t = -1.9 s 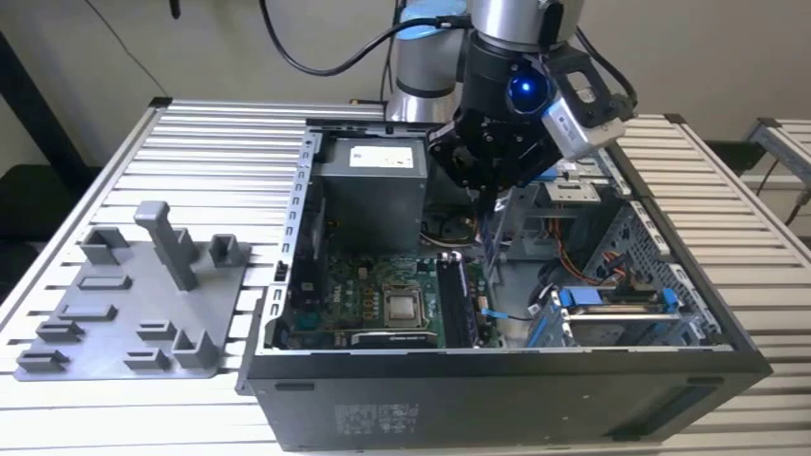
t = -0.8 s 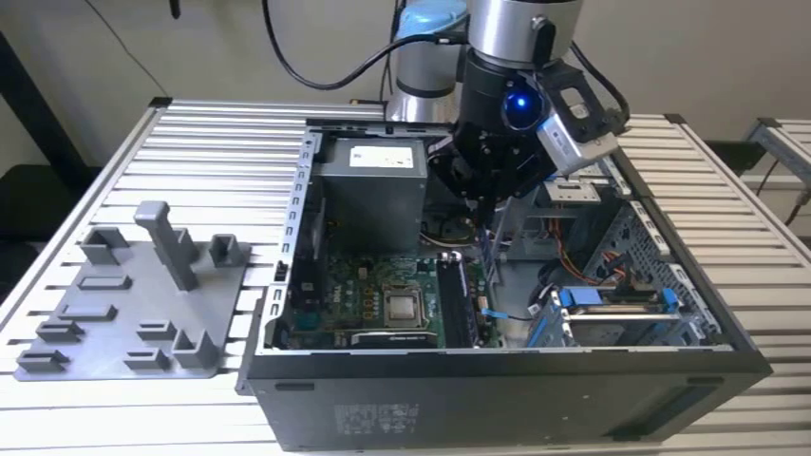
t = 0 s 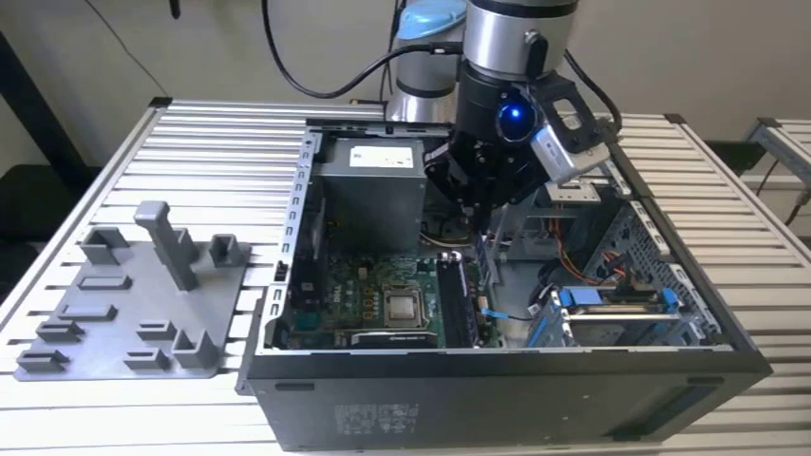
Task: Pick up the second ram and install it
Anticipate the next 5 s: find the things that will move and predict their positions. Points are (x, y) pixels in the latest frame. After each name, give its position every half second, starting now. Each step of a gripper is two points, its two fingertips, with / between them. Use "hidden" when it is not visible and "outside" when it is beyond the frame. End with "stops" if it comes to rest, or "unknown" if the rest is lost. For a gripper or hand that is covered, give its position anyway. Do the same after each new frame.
RAM stick: (483, 260) (481, 264) (478, 268) (476, 274) (474, 279) (472, 283) (468, 287) (466, 290) (463, 293) (461, 297) (458, 299)
gripper: (480, 227)/(477, 227) (477, 232)/(474, 232) (474, 237)/(471, 237) (473, 243)/(469, 243) (471, 248)/(468, 249) (469, 254)/(466, 254) (466, 259)/(463, 259) (464, 264)/(461, 264) (462, 269)/(459, 269) (459, 275)/(456, 275) (457, 279)/(454, 279)

